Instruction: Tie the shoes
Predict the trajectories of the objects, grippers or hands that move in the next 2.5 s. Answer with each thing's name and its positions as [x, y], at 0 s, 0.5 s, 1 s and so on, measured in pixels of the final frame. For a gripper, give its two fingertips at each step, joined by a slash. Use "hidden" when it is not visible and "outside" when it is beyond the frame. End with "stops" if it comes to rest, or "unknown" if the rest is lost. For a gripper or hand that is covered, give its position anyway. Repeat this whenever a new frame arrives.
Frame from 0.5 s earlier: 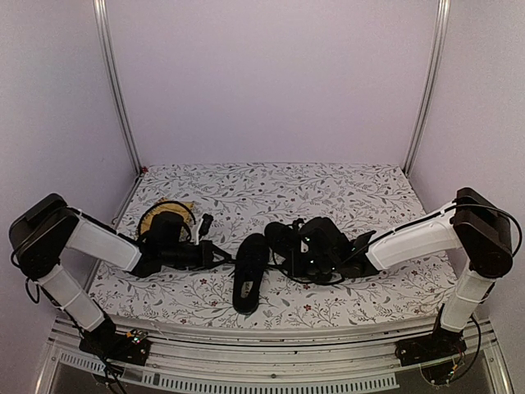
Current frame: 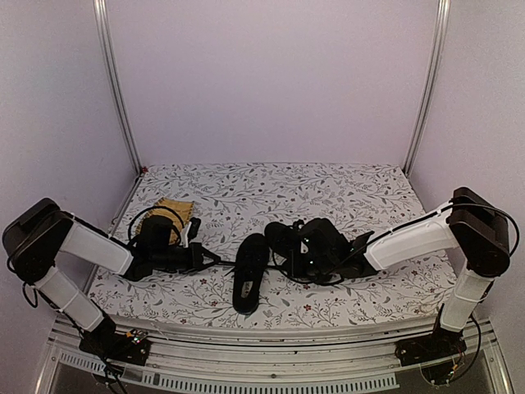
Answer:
robot's left gripper: [218, 259]/[219, 259] [215, 260]/[215, 260] [209, 248]/[221, 245] [190, 199]/[204, 195] [110, 205]/[127, 196] [100, 217]/[122, 210]
robot's right gripper: [285, 265]/[285, 266] [285, 266]/[285, 266] [274, 265]/[290, 263] [290, 211]/[313, 210] [389, 199]/[412, 207] [405, 210]/[431, 215]

